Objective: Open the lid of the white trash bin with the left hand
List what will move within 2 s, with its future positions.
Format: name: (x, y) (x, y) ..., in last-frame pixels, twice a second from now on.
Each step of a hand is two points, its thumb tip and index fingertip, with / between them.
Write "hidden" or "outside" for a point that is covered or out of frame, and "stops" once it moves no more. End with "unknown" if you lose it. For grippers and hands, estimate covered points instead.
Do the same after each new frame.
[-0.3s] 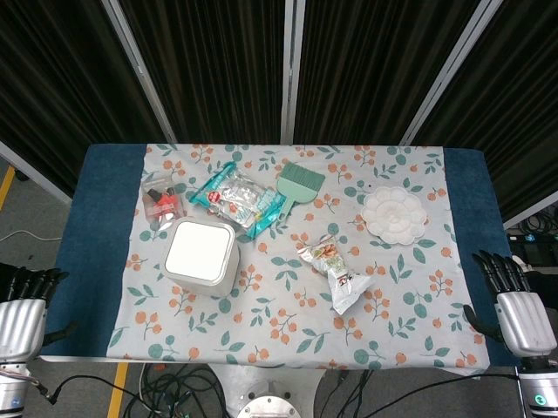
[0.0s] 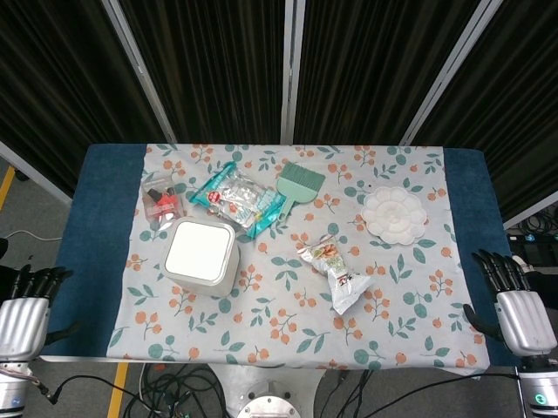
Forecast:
white trash bin lid: (198, 251) (198, 251) (199, 250) (201, 237) (200, 221)
left robot hand: (80, 325)/(72, 273) (138, 317)/(150, 270) (176, 311)/(199, 268) (153, 301)/(168, 254) (112, 291)/(116, 235)
right robot hand: (465, 306)/(473, 253) (468, 299)/(475, 246) (471, 295)/(477, 242) (472, 297)/(479, 244) (473, 300)/(480, 246)

